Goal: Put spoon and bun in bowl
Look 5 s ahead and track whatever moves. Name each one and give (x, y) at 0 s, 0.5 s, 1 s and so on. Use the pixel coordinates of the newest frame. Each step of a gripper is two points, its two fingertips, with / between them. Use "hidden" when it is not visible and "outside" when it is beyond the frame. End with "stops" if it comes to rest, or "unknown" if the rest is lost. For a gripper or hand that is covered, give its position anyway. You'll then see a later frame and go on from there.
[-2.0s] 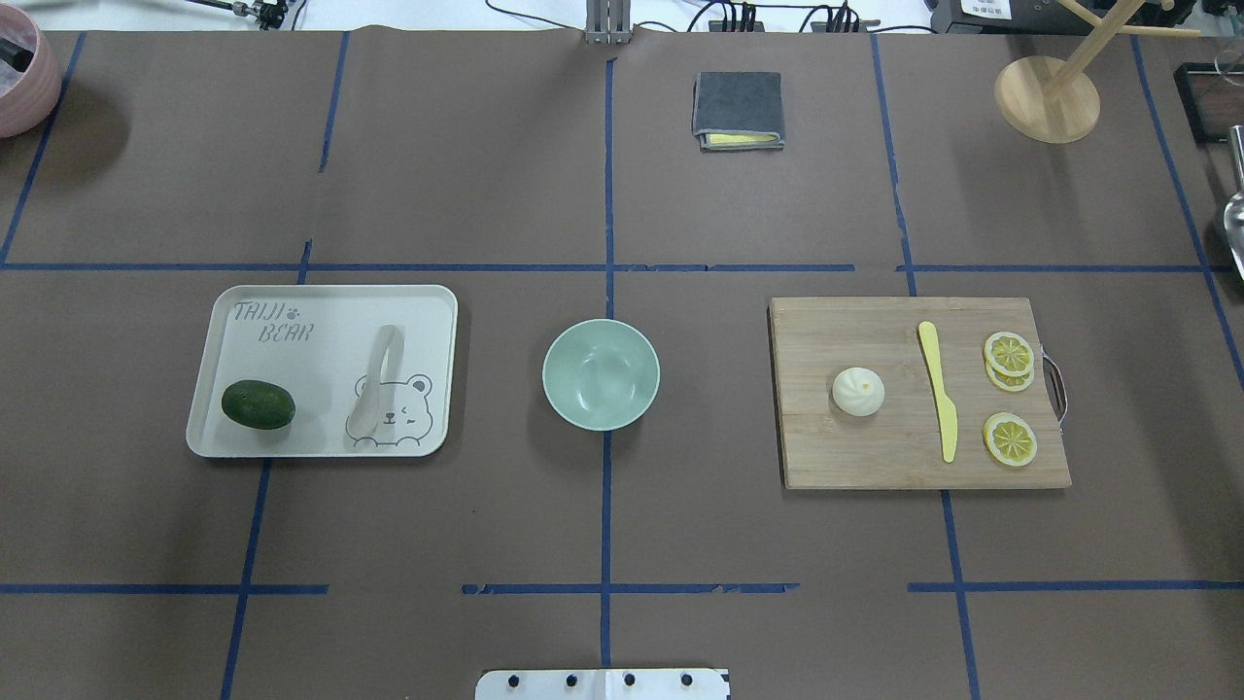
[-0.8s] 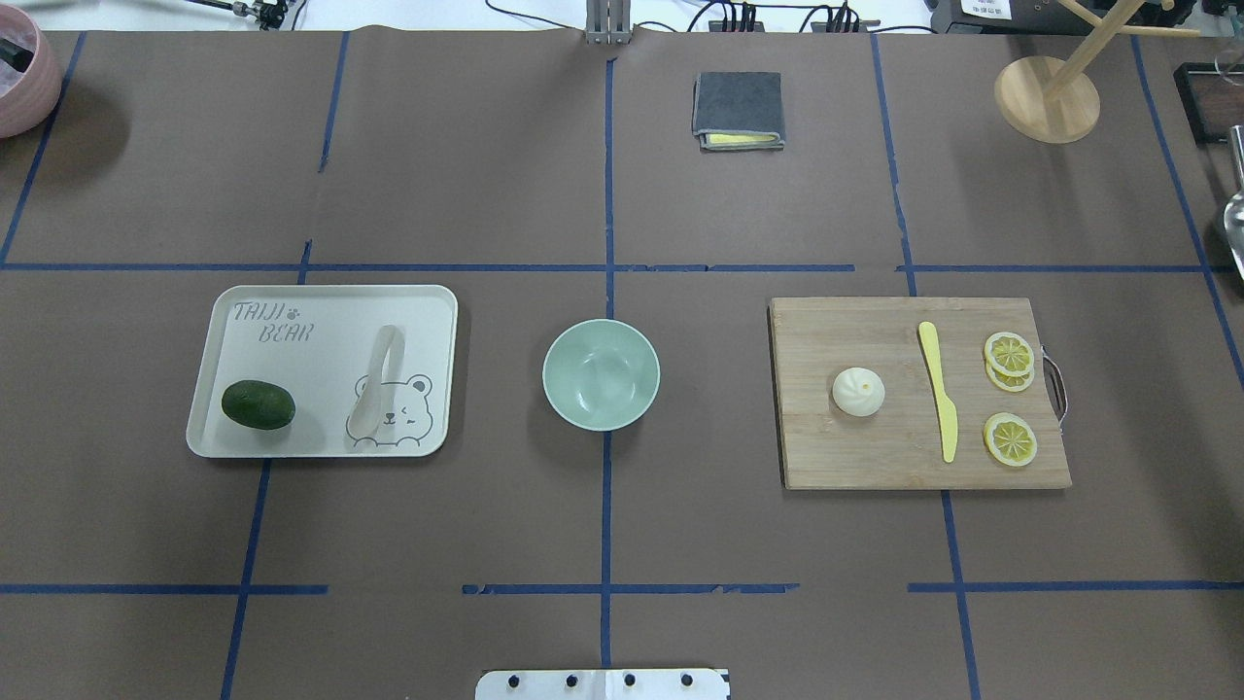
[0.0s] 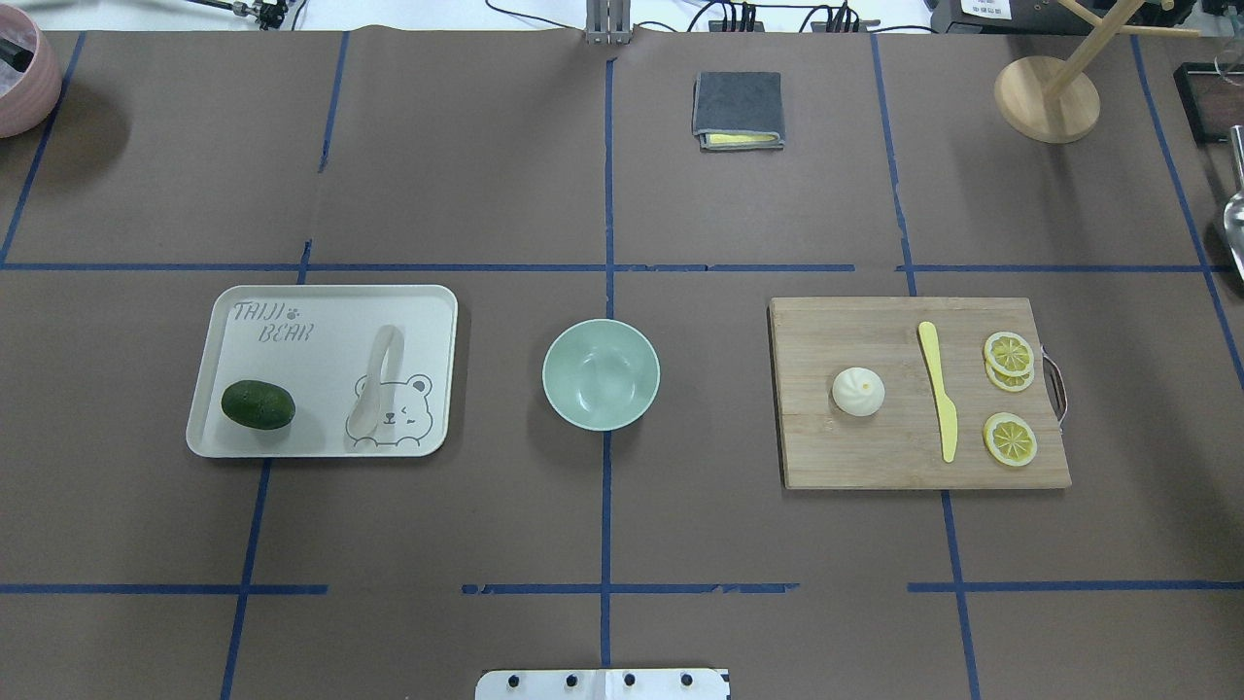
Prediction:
white soup spoon: (373, 385) (373, 385) (373, 385) (373, 385) (373, 385) (373, 385) (376, 382) (402, 351) (485, 338) (554, 347) (585, 363)
robot's left gripper: outside (40, 170)/(102, 199) (186, 260)/(247, 291) (290, 295)/(359, 316) (347, 341)/(403, 348) (356, 353)/(402, 359) (384, 354)/(397, 356) (401, 327)/(414, 326) (464, 296)/(478, 292) (547, 330)/(560, 324) (570, 344)/(582, 338)

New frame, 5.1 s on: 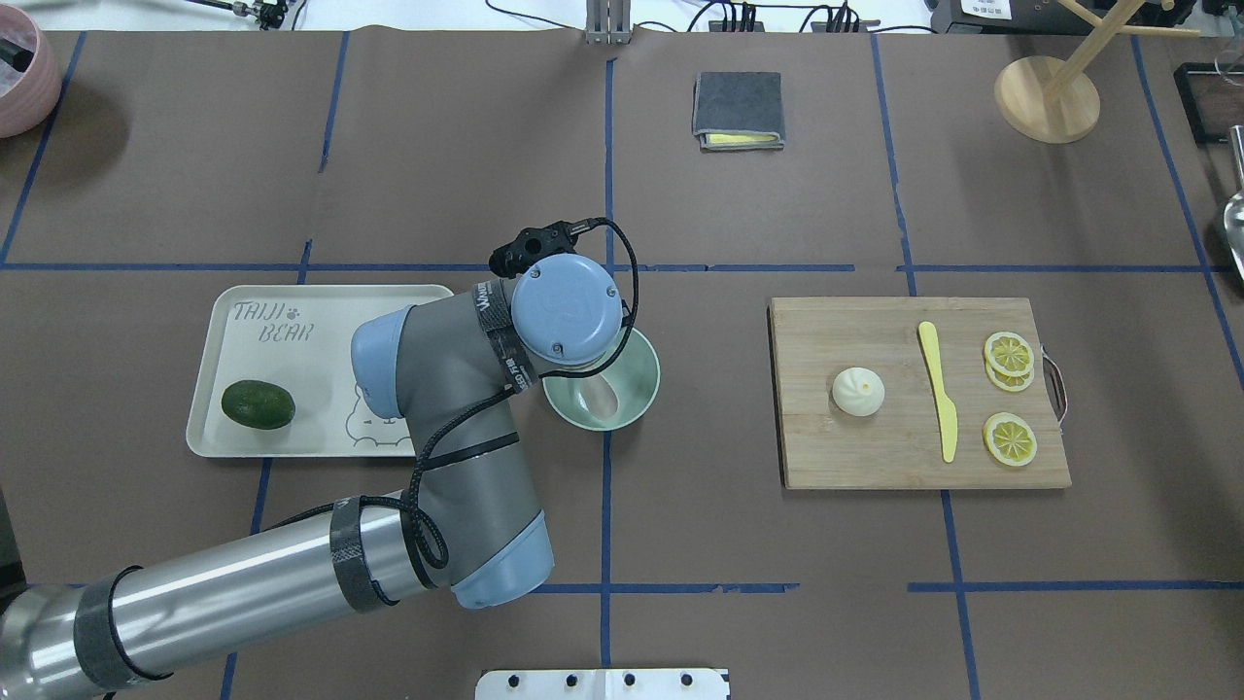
robot's left gripper: (570, 344)/(583, 338) (527, 354)/(589, 338) (425, 280)/(504, 294) (193, 148)/(269, 187) outside/(6, 169) outside outside stops
robot's right gripper: outside outside outside outside (1138, 217)/(1211, 201) (975, 269)/(1050, 253) (903, 332)/(980, 317) (858, 373)/(933, 356) (834, 381)/(907, 363) (830, 390)/(898, 372) (835, 386)/(867, 377)

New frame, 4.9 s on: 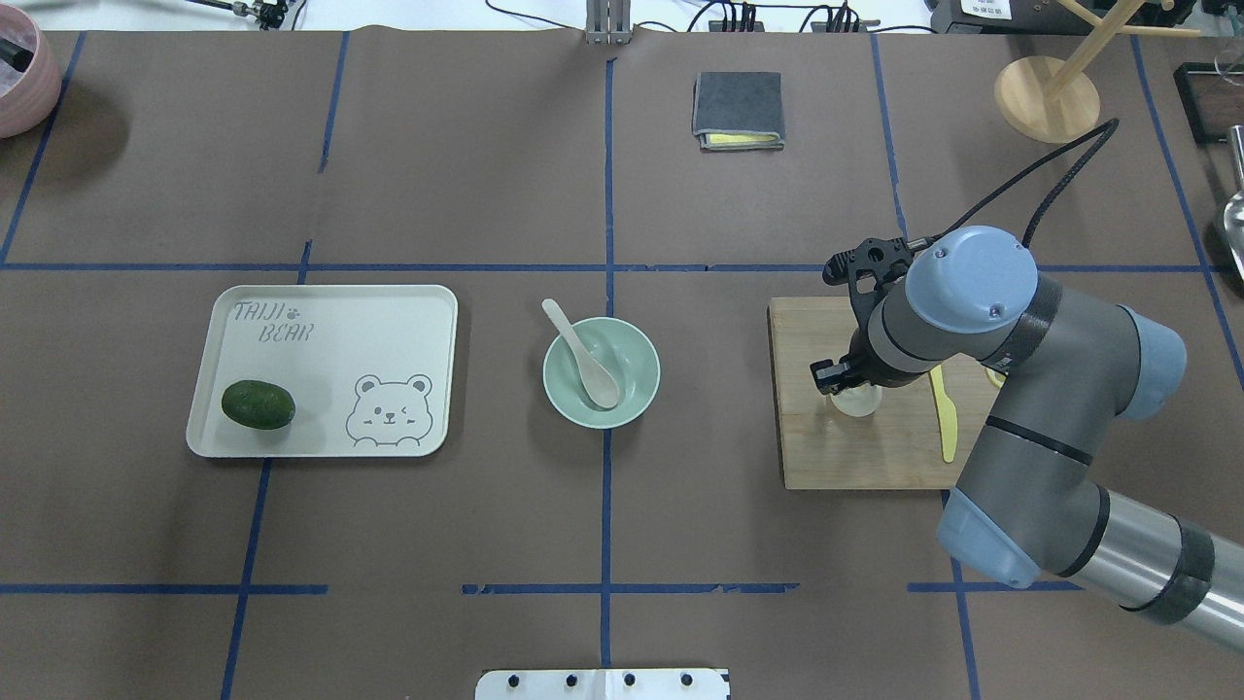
white steamed bun: (855, 391) (841, 389) (745, 360) (643, 351) (608, 355) (611, 362) stops
robot's right gripper: (832, 387)/(873, 376) (842, 380)/(848, 378) (754, 348)/(759, 348) (629, 329)/(633, 329) (600, 354)/(604, 355) (598, 366)/(615, 367) (620, 305)/(694, 305) (822, 222)/(898, 208) (1143, 214)/(1215, 183) outside outside

